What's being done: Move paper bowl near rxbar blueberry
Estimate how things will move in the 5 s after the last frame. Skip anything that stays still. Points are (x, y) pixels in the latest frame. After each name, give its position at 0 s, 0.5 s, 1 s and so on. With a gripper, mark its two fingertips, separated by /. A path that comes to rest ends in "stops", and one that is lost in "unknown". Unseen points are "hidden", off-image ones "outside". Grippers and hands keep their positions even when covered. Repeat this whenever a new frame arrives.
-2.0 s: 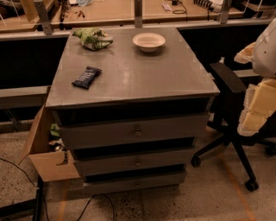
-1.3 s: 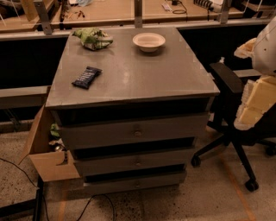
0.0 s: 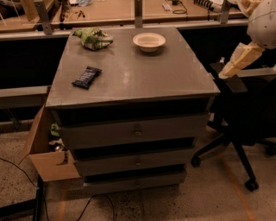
robot gripper: (225, 0)/(221, 76) (215, 0)/(205, 65) (214, 0)/(203, 66) (203, 1)/(195, 66) (193, 2)/(187, 68) (186, 7)/(178, 69) (178, 7)/(171, 67) (175, 8)/(169, 65) (166, 13)/(162, 57) (159, 16)/(157, 52) (155, 18)/(155, 53)

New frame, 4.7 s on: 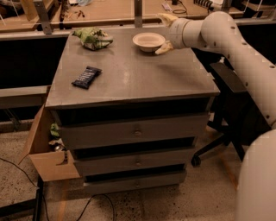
white paper bowl: (149, 42) (149, 42) (149, 42) (149, 42) (149, 42) (146, 39) (144, 38) (142, 35) (137, 33) (131, 35) (126, 38)
robot gripper: (158, 15)/(156, 53) (154, 20)/(154, 53) (152, 22)/(153, 54) (151, 25)/(153, 53) (151, 29)/(152, 50) (150, 39)/(151, 43) (149, 39)/(149, 44) (147, 37)/(147, 42) (143, 35)/(144, 40) (139, 36)/(139, 41) (134, 39)/(135, 44)

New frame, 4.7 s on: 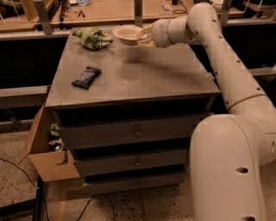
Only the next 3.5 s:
white paper bowl: (129, 35) (124, 39) (120, 43) (114, 48) (108, 55) (104, 60) stops
robot gripper: (137, 36)/(138, 41) (133, 40)/(134, 45) (129, 43)/(130, 48) (124, 48)/(125, 53) (118, 54)/(119, 60) (114, 54)/(117, 68) (114, 40)/(121, 77) (118, 27)/(129, 82)

